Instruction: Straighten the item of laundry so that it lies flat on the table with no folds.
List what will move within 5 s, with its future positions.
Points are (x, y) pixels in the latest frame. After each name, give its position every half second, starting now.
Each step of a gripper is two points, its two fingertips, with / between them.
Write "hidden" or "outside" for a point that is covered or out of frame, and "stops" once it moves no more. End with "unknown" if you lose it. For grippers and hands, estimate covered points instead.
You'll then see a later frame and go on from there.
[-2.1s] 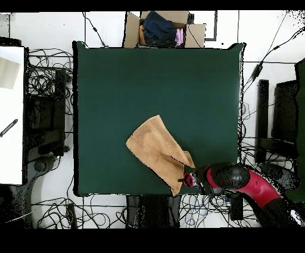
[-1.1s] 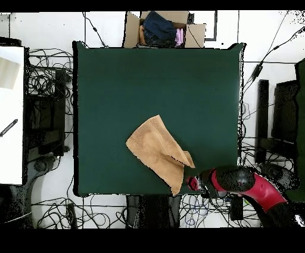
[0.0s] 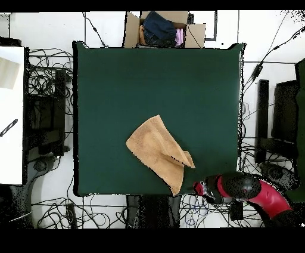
gripper: (189, 187)/(196, 186) (194, 194)/(201, 192) (194, 192)/(201, 191) (192, 190)/(199, 188) (191, 189)/(198, 188) (188, 188)/(195, 187) (187, 189)/(193, 188) (179, 193)/(185, 191) (171, 203)/(176, 201) (169, 202)/(173, 199) (169, 196)/(174, 193)

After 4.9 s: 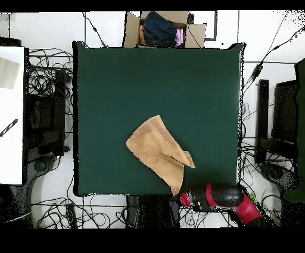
gripper: (169, 197)/(173, 194) (170, 193)/(174, 190) (171, 193)/(174, 190) (171, 193)/(175, 190) (173, 193)/(177, 190) (177, 191)/(180, 188) (177, 190)/(181, 188) (178, 191)/(181, 188) (180, 189)/(184, 187) (183, 189)/(186, 186) (184, 188)/(188, 185)

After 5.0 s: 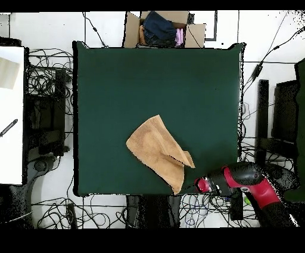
gripper: (184, 188)/(188, 185) (185, 185)/(189, 182) (189, 186)/(192, 184) (190, 189)/(193, 186) (183, 184)/(187, 181) (180, 178)/(183, 176) (180, 172)/(183, 170) (180, 168)/(183, 167) (180, 165)/(184, 164) stops

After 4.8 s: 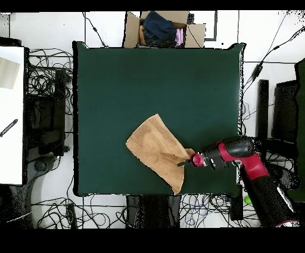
gripper: (179, 164)/(182, 163) (179, 163)/(182, 162) (178, 163)/(181, 162) (181, 163)/(184, 162) (185, 159)/(189, 158) (184, 158)/(189, 158) (181, 156)/(186, 156) (179, 154)/(183, 154) (176, 150)/(180, 149) (176, 142)/(181, 142) (177, 139)/(182, 139)

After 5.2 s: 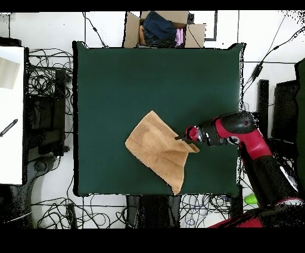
gripper: (177, 138)/(182, 138) (178, 136)/(183, 137) (179, 135)/(184, 136) (181, 137)/(185, 137) (185, 143)/(189, 143) (185, 150)/(190, 149) (184, 153)/(188, 153) (183, 153)/(187, 153) (181, 152)/(185, 152) (180, 147)/(184, 147) (179, 143)/(183, 143)

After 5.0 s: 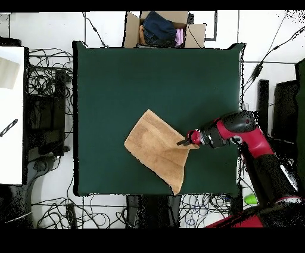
gripper: (179, 144)/(183, 144) (179, 140)/(183, 140) (179, 138)/(183, 138) (178, 138)/(183, 138) (179, 138)/(183, 138) (180, 135)/(184, 135) (178, 130)/(182, 130) (179, 128)/(182, 126) (177, 127)/(181, 125) (179, 127)/(184, 125) (183, 132)/(188, 128)

